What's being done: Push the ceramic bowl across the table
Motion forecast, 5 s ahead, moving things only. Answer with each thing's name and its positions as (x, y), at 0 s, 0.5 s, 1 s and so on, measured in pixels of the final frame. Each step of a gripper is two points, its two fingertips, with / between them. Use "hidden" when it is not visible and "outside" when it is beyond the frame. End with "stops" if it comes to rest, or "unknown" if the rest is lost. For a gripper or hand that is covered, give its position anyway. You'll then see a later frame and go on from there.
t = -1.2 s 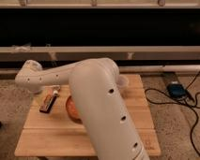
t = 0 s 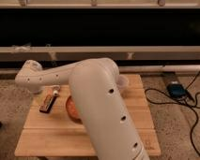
orange ceramic bowl: (82, 106) (82, 106) (82, 106) (82, 106) (82, 106) (82, 106) (82, 106) (78, 110) (67, 119) (56, 127) (47, 134)
robot's right gripper: (40, 106)/(35, 88) (40, 106)/(35, 88) (40, 106)/(35, 88) (49, 106)/(45, 88) (64, 108)/(63, 88) (74, 109)/(75, 89) (76, 113)/(77, 94) (71, 118)/(72, 99) (61, 128)/(64, 107) (48, 138)/(52, 117) (34, 148)/(38, 124)

